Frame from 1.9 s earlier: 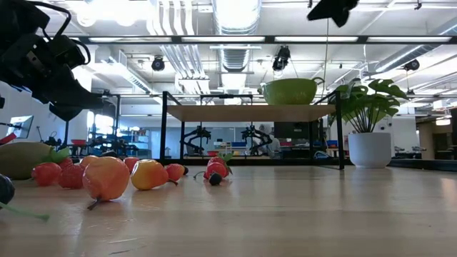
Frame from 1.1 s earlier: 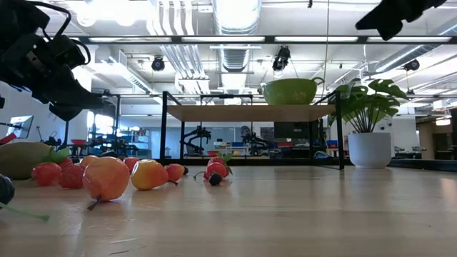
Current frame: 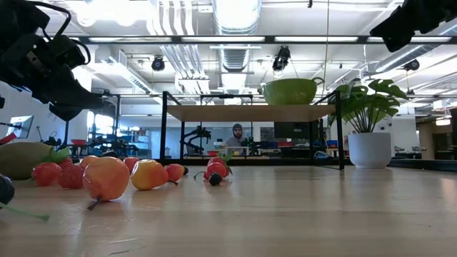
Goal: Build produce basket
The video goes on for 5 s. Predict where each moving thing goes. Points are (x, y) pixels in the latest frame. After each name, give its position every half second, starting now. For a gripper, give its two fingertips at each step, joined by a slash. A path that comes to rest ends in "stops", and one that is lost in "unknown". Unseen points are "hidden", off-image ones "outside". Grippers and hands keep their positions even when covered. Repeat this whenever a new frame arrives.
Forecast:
robot's left gripper: (97, 115)/(96, 114) (97, 115)/(96, 114) (101, 112)/(100, 111) (121, 86)/(122, 85) (131, 59)/(130, 56) (144, 70)/(136, 55) (156, 88)/(155, 83) (141, 100)/(141, 97) (131, 105)/(134, 105) (127, 105)/(130, 107) (127, 116)/(131, 119)

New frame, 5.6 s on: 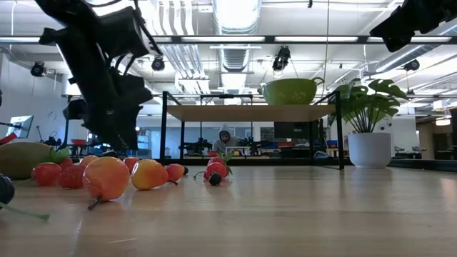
small red-orange fruit with stem: (132, 166) (132, 166) (132, 166) (132, 166) (132, 166) (141, 160) (163, 142) (193, 113) (209, 88) (229, 67) (264, 52)
robot's left gripper: (120, 144)/(134, 144) (127, 154)/(143, 153) (125, 165)/(140, 166) (133, 162)/(141, 163) (134, 162)/(141, 162) (144, 154)/(150, 155) (159, 144)/(166, 144) (202, 111)/(207, 107) (217, 86)/(221, 80) (237, 69)/(239, 62) (275, 51)/(279, 44)

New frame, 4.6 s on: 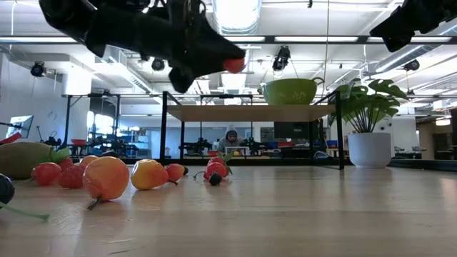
small red-orange fruit with stem: (233, 63) (272, 49) (274, 59) (268, 77) (271, 111) (274, 144) (281, 164) (282, 168) stops
robot's left gripper: (242, 65)/(245, 57) (283, 47)/(287, 40) (285, 46)/(289, 41) (263, 80)/(268, 76) (262, 107)/(266, 104) (274, 141)/(278, 139) (283, 158)/(288, 156) (243, 134)/(247, 132) (132, 93)/(134, 91) (60, 116)/(64, 117) (55, 109)/(58, 108)

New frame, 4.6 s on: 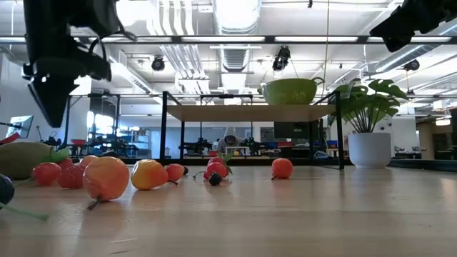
robot's left gripper: (52, 118)/(55, 121) (56, 100)/(59, 97) outside outside outside outside outside outside outside (50, 62)/(52, 56) (51, 96)/(64, 99)

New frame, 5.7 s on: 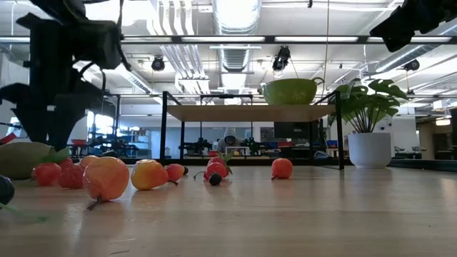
red strawberry: hidden hidden hidden (99, 133) (149, 101) (219, 82) (250, 119) (251, 154) (254, 165) stops
robot's left gripper: (39, 141)/(57, 146) (43, 164)/(62, 167) (47, 164)/(61, 166) (66, 153)/(77, 153) (169, 96)/(176, 86) (222, 91)/(228, 79) (252, 128)/(258, 121) (246, 163)/(253, 163) (245, 162)/(255, 160) (207, 114)/(213, 110) (120, 78)/(120, 70)

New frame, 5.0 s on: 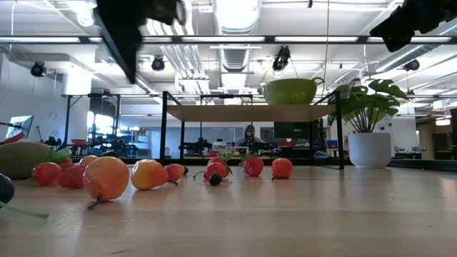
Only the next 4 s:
robot's left gripper: (128, 79)/(128, 71) (23, 103)/(14, 99) outside outside outside outside outside (66, 97)/(62, 89) (188, 40)/(188, 30)

